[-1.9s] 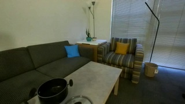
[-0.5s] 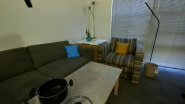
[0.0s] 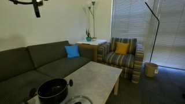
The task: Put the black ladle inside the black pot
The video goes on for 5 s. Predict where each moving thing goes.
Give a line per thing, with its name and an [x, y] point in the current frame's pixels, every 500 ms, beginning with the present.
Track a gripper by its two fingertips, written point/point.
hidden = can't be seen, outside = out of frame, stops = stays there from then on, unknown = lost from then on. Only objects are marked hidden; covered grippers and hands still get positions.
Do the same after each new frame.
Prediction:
gripper: [35, 14]/outside [42, 28]/outside [53, 56]/[28, 60] [54, 70]/[37, 73] [54, 71]/[37, 75] [47, 79]/[30, 85] [42, 98]/outside [42, 101]/outside [43, 100]/outside [46, 99]/outside [40, 102]/outside

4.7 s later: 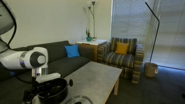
black pot with two handles: [52, 91] [52, 92] [52, 93] [53, 93] [56, 92] [58, 91] stops
gripper: [46, 100]/outside [37, 102]/outside outside outside outside outside outside outside outside outside outside

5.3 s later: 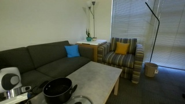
black ladle: hidden hidden hidden hidden hidden hidden hidden hidden hidden [29, 102] [23, 101]

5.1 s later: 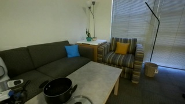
black ladle: [21, 101] [24, 99] [33, 95] [39, 92] [40, 92] [39, 94] [40, 92] [45, 89] [50, 89] [53, 90] [56, 92]
gripper: outside outside outside [39, 102]/[34, 103] [38, 102]/outside outside [41, 103]/outside [46, 87]/[40, 90] [59, 87]/[54, 89] [58, 89]/[54, 91] [57, 92]/[52, 94]

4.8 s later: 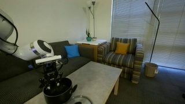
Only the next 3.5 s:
gripper: [57, 91]/[52, 93] [57, 92]/[52, 94] [56, 92]/[51, 94] [55, 91]/[50, 94] [57, 87]/[49, 91] [60, 83]/[45, 89] [59, 80]/[44, 85] [56, 68]/[41, 72]

